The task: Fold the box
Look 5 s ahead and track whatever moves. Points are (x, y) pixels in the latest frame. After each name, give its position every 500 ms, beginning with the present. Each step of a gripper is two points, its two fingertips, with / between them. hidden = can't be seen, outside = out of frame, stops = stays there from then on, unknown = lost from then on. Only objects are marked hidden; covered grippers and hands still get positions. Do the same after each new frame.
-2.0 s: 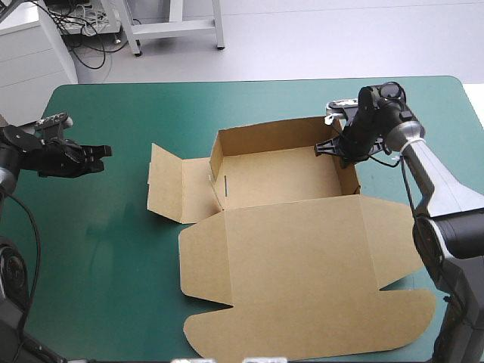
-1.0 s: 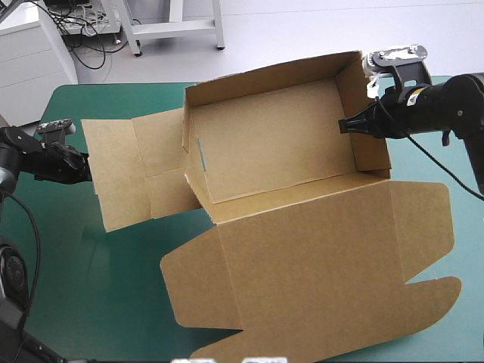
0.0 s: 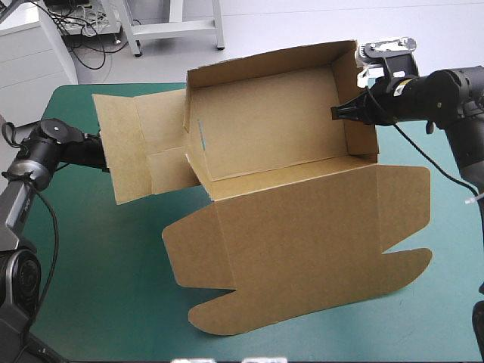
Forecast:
brown cardboard box: (276, 184) (300, 197) (306, 199) (301, 202) (293, 205) (284, 207) (281, 208) (279, 209) (288, 214) (285, 212) (274, 215)
left gripper: (151, 160)/(150, 166) (194, 138)/(194, 144) (210, 127)/(210, 132) (218, 130)/(218, 136) (225, 136)/(225, 142) (213, 143)/(212, 149) (211, 141)/(210, 147) (211, 137)/(210, 143) (205, 143)/(204, 149) (199, 144)/(198, 150) (201, 137)/(199, 141)
right gripper: (354, 119)/(361, 118) (355, 119)/(361, 119) (356, 121)/(363, 120) (351, 123)/(358, 123) (344, 126)/(351, 125) (333, 129)/(339, 129) (330, 131)/(337, 130) (329, 131)/(336, 131) (334, 133)/(341, 133) (334, 134)/(341, 133) (334, 139)/(341, 139)

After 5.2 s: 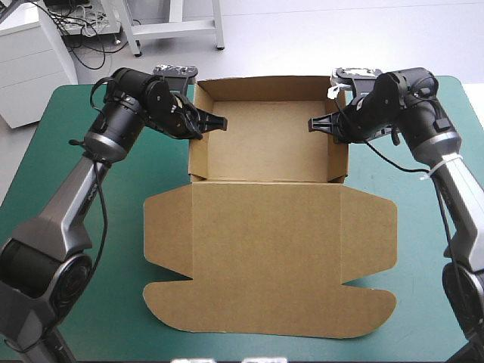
brown cardboard box: (269, 217) (269, 235) (268, 243) (267, 242) (268, 240) (268, 240) (268, 240) (268, 240) (270, 237) (273, 229) (329, 191)
left gripper: (203, 133)/(200, 136) (210, 150)/(206, 152) (215, 159)/(211, 161) (217, 148)/(206, 150) (216, 124)/(192, 126) (183, 87)/(163, 92) (145, 112)/(128, 122) (112, 189)/(98, 203) (95, 228)/(83, 245) (92, 239)/(81, 256) (89, 243)/(78, 260)
right gripper: (334, 141)/(340, 141) (330, 158)/(335, 158) (323, 168)/(330, 167) (316, 166)/(335, 165) (311, 157)/(351, 156) (321, 145)/(361, 144) (323, 154)/(362, 154) (314, 166)/(354, 167) (316, 167)/(345, 168) (326, 161)/(337, 161) (392, 131)/(397, 131)

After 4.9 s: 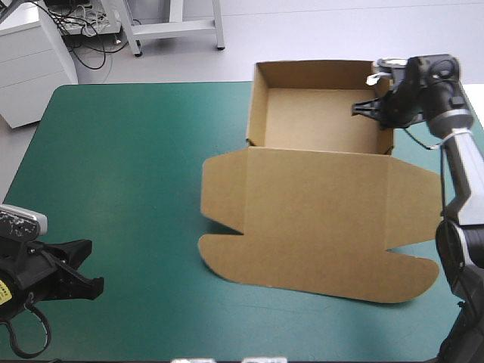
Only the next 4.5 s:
brown cardboard box: (320, 191) (379, 193) (402, 195) stops
left gripper: (91, 244)/(79, 260) (83, 240)/(72, 257) (79, 239)/(69, 255) (79, 238)/(69, 254) (79, 237)/(69, 254) (75, 240)/(66, 255) (62, 253)/(59, 263) (71, 260)/(75, 265) (70, 268)/(76, 271) (65, 271)/(71, 274)
right gripper: (381, 129)/(386, 129) (449, 146)/(454, 147) (473, 155)/(480, 158) (475, 146)/(482, 155) (476, 121)/(482, 132) (407, 149)/(426, 159) (380, 185)/(389, 196) (403, 223)/(409, 220) (403, 252)/(410, 249) (402, 264)/(410, 262)

